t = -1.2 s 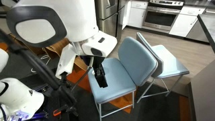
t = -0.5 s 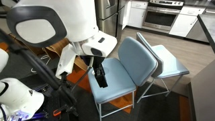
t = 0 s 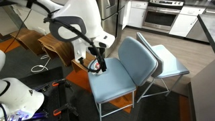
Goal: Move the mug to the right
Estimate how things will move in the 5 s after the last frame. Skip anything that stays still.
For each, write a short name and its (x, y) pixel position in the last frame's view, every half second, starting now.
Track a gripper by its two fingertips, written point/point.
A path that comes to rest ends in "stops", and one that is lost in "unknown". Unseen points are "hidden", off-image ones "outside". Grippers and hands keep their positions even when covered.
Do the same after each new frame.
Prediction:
white mug: (98, 69) (98, 69) (98, 69) (98, 69) (98, 69) (98, 69) (98, 69) (98, 69) (100, 72) (102, 78) (103, 80)
gripper: (105, 71)/(100, 61) (105, 69)/(103, 60) (103, 69)/(101, 61) (105, 71)/(103, 64) (104, 72)/(102, 65) (102, 73)/(101, 66) (100, 75)/(99, 69) (99, 72)/(98, 70) (101, 74)/(101, 73) (102, 81)/(102, 81) (103, 83)/(103, 82)

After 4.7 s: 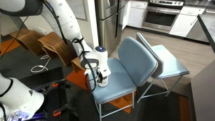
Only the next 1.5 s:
gripper: (101, 83)/(102, 82) (103, 84)/(104, 81) (100, 83)/(103, 76) (97, 80)/(101, 71)

